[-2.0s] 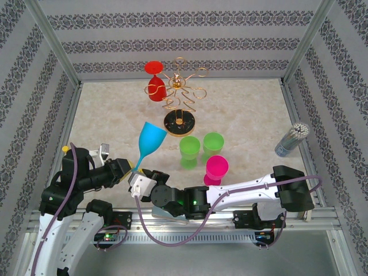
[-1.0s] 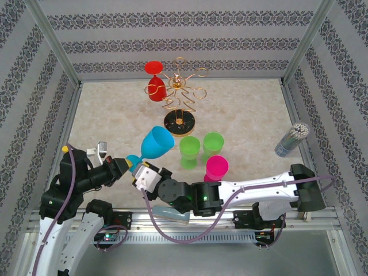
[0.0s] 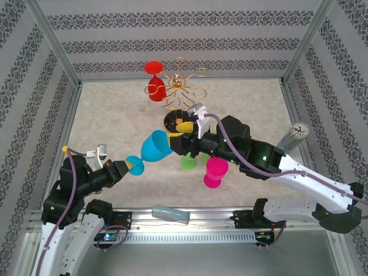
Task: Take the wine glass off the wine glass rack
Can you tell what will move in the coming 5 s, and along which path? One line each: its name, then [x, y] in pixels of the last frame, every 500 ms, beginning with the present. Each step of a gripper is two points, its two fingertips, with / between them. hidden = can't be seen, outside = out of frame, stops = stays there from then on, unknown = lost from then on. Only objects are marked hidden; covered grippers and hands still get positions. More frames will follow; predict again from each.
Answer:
blue wine glass: [152, 150] [152, 150] [152, 150] [153, 149] [155, 150] [161, 154] [171, 165] [184, 176] [193, 179] stops
robot's left gripper: [132, 165]/[132, 165] [132, 165]/[132, 165] [133, 163]/[133, 163] [133, 162]/[134, 162] [132, 162]/[134, 160] [129, 160]/[133, 157] [126, 154]/[130, 151] [124, 152]/[129, 150] stops
robot's right gripper: [167, 137]/[176, 129] [155, 147]/[162, 139] [149, 153]/[154, 147] [152, 150]/[152, 150] [152, 151]/[152, 151] [160, 153]/[160, 153] [164, 172]/[164, 172] [177, 181]/[177, 181] [185, 182]/[186, 182] [187, 178]/[187, 178] [183, 181]/[187, 178]

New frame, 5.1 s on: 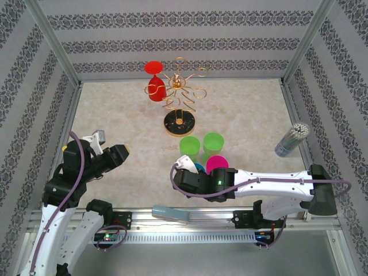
robot's left gripper: [124, 152]/[129, 149] [124, 151]/[130, 148] [130, 116]/[139, 111] [130, 75]/[136, 69] [140, 72]/[144, 67] [142, 68]/[146, 63] [146, 70]/[149, 65] [147, 68]/[148, 66] [149, 65]/[149, 65] [150, 63]/[150, 63] [152, 63]/[152, 63]
robot's right gripper: [183, 181]/[187, 177] [183, 172]/[192, 167] [196, 144]/[206, 140] [182, 126]/[191, 123] [183, 121]/[192, 118] [184, 119]/[194, 116] stops

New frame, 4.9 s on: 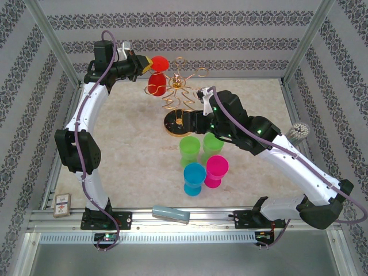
red wine glass: [158, 77] [160, 78] [164, 75] [162, 68] [150, 66] [134, 79] [122, 109] [118, 122] [119, 123] [119, 124] [126, 127]
robot's left gripper: [151, 63]/[151, 63] [154, 64]/[154, 64] [157, 61]/[157, 61] [158, 55]/[158, 55] [144, 50]/[144, 50] [125, 63]/[125, 62] [116, 93]/[117, 93] [115, 122]/[115, 122] [126, 139]/[126, 139] [136, 145]/[136, 146] [144, 148]/[144, 149]
robot's right gripper: [184, 118]/[193, 116] [184, 118]/[193, 116] [183, 117]/[193, 116] [183, 117]/[193, 116] [183, 117]/[193, 116] [182, 116]/[191, 115] [183, 120]/[192, 118] [187, 127]/[196, 125] [196, 128]/[205, 126] [203, 132]/[212, 130] [201, 124]/[210, 121]

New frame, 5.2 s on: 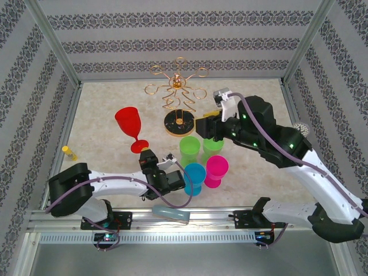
red wine glass: [131, 128] [122, 127] [124, 128] [126, 129] [129, 131] [131, 132] [131, 132] stops
robot's right gripper: [195, 121]/[204, 117] [182, 124]/[190, 119] [172, 120]/[180, 116] [159, 118]/[167, 113] [135, 126]/[143, 118] [126, 133]/[135, 121] [123, 134]/[131, 122] [123, 133]/[128, 124] [124, 134]/[129, 125] [126, 130]/[126, 130] [127, 130]/[127, 130]

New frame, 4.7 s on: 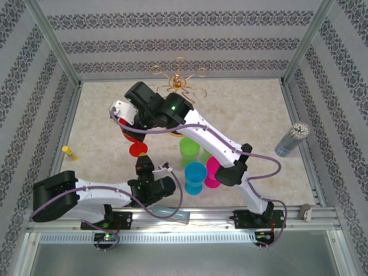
red wine glass: [133, 134] [134, 132] [135, 129] [136, 126] [137, 123] [143, 118] [152, 117] [164, 126] [169, 142] [168, 157] [166, 164]
robot's left gripper: [142, 154]/[142, 154] [142, 152]/[142, 154] [141, 151]/[142, 154] [141, 150]/[142, 155] [141, 150]/[142, 155] [140, 149]/[141, 154] [138, 147]/[139, 153] [127, 141]/[133, 147] [106, 130]/[121, 134] [100, 129]/[118, 130] [102, 132]/[118, 130]
robot's right gripper: [126, 131]/[126, 131] [127, 129]/[127, 129] [131, 126]/[131, 126] [130, 125]/[130, 125] [131, 122]/[131, 121] [137, 115]/[137, 115] [147, 114]/[147, 114] [167, 123]/[167, 123] [165, 143]/[165, 143] [162, 155]/[163, 155] [160, 164]/[161, 164]

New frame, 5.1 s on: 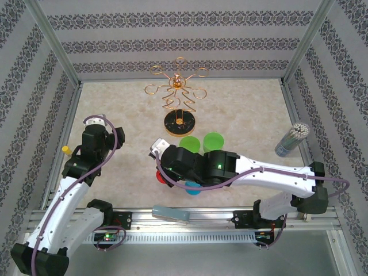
robot's left gripper: [103, 133]/[118, 130] [108, 136]/[123, 132] [108, 136]/[123, 132] [109, 136]/[124, 132] [109, 136]/[123, 132] [108, 134]/[123, 131] [108, 132]/[129, 127] [107, 130]/[128, 126] [108, 126]/[129, 124] [110, 126]/[130, 126] [109, 127]/[129, 128]
robot's right gripper: [160, 165]/[160, 164] [158, 168]/[158, 168] [160, 166]/[161, 166] [161, 167]/[162, 166] [159, 167]/[166, 161] [186, 142]/[197, 135] [233, 136]/[250, 135] [242, 133]/[263, 137] [243, 130]/[264, 134] [240, 127]/[260, 130] [237, 122]/[257, 122]

